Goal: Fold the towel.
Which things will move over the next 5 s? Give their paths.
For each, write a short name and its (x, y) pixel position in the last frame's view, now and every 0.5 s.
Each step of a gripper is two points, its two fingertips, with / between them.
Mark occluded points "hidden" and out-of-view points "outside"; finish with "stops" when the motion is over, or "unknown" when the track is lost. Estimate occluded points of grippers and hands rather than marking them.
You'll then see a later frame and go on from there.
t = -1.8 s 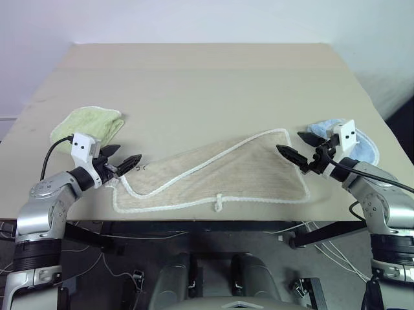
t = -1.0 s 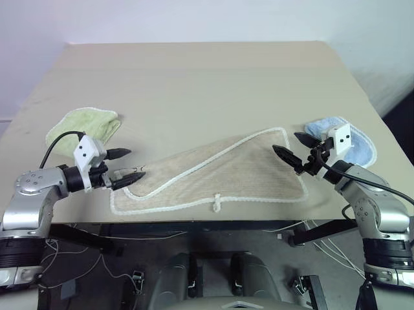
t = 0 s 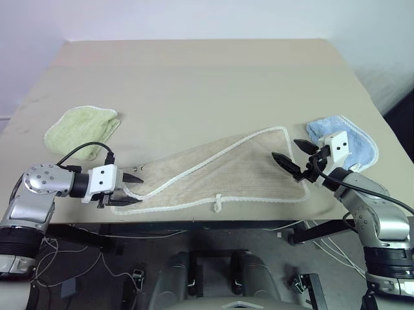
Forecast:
left gripper: (144, 181)/(142, 200) (139, 188)/(138, 196) (133, 194)/(135, 198) (136, 190)/(138, 194) (140, 187)/(142, 198) (138, 189)/(140, 192) (137, 182)/(140, 192) (137, 183)/(139, 189) (135, 175)/(137, 177) (136, 178)/(137, 180) (137, 185)/(138, 187)
right gripper: (271, 152)/(293, 140) (270, 148)/(289, 129) (271, 138)/(288, 114) (267, 140)/(283, 116) (265, 140)/(280, 116) (266, 142)/(280, 118) (265, 141)/(279, 117) (265, 141)/(278, 116) (263, 140)/(275, 115) (260, 136)/(270, 115) (261, 132)/(265, 123)

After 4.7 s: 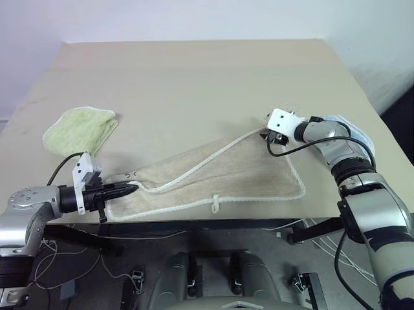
beige towel with white trim: (219, 176) (219, 176) (217, 115) (209, 98) (206, 161) (203, 155) (201, 150) stops
left gripper: (137, 185)/(138, 187) (136, 186)/(138, 188) (122, 103)/(125, 106) (111, 90)/(114, 92) (115, 179)/(117, 181) (120, 162)/(122, 164) (124, 148)/(127, 151) (101, 136)/(124, 142) (124, 134)/(143, 145) (157, 152)/(171, 170) (162, 155)/(176, 174)
right gripper: (259, 134)/(267, 116) (263, 131)/(264, 128) (300, 79)/(301, 74) (318, 83)/(319, 78) (307, 180)/(308, 176) (288, 150)/(289, 146) (272, 129)/(274, 123) (282, 129)/(301, 105) (269, 173)/(287, 172) (264, 153)/(272, 163) (270, 153)/(273, 160)

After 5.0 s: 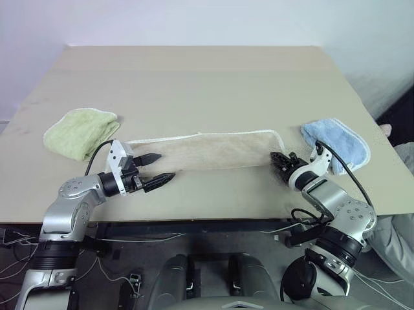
beige towel with white trim: (201, 151) (220, 151) (218, 151) (202, 154) (201, 155) (201, 156) (201, 157) (200, 157) (206, 157) stops
left gripper: (162, 155)/(176, 174) (164, 157)/(179, 175) (166, 157)/(180, 175) (169, 159)/(183, 176) (165, 161)/(180, 175) (154, 167)/(170, 170) (155, 173)/(160, 169) (151, 179)/(153, 173) (155, 177)/(158, 172) (155, 182)/(158, 178) (152, 188)/(155, 184)
right gripper: (270, 153)/(273, 160) (299, 145)/(302, 150) (282, 134)/(284, 137) (226, 160)/(230, 157) (230, 152)/(242, 141) (229, 152)/(235, 146) (227, 152)/(231, 147) (229, 143)/(232, 138) stops

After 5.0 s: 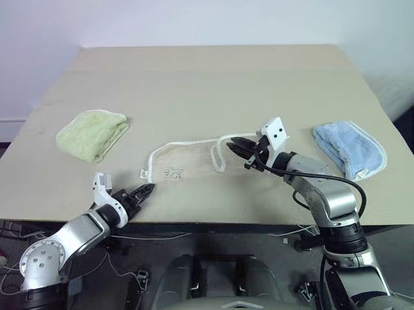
beige towel with white trim: (204, 158) (202, 157) (204, 157) (202, 156) (199, 154) (214, 147) (222, 147) (223, 149) (224, 152) stops
left gripper: (152, 188)/(155, 184) (152, 183)/(156, 175) (153, 181)/(160, 170) (149, 174)/(152, 171) (140, 149)/(142, 146) (197, 141)/(199, 138) (225, 140)/(231, 139) (219, 134)/(230, 135) (213, 129)/(230, 131) (214, 143)/(217, 144) (211, 152)/(213, 154)
right gripper: (226, 143)/(230, 138) (222, 143)/(227, 138) (221, 142)/(225, 137) (221, 141)/(225, 137) (219, 140)/(223, 135) (236, 131)/(240, 127) (247, 126)/(251, 122) (252, 124)/(256, 121) (257, 122)/(261, 119) (227, 145)/(230, 142) (226, 161)/(228, 160)

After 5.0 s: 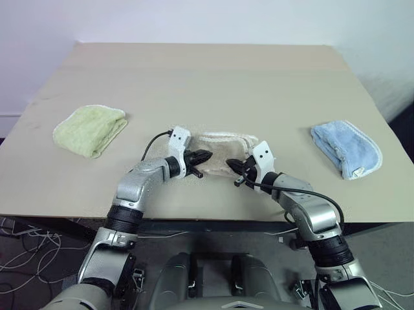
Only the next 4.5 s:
beige towel with white trim: (226, 154) (227, 153) (227, 153) (222, 152) (221, 152) (223, 145) (360, 99) (361, 140) (361, 139) (366, 141)
left gripper: (211, 152)/(213, 154) (179, 138)/(182, 139) (179, 144)/(182, 145) (186, 150)/(189, 152) (188, 154)/(190, 156) (188, 154)/(190, 156) (198, 154)/(201, 156) (203, 156)/(206, 158) (205, 158)/(208, 160) (208, 160)/(210, 162)
right gripper: (226, 161)/(228, 160) (237, 150)/(245, 144) (247, 149)/(266, 149) (233, 150)/(237, 156) (229, 152)/(232, 156) (234, 144)/(237, 148) (367, 96)/(371, 101) (363, 149)/(365, 153) (362, 139)/(365, 148) (373, 134)/(371, 160)

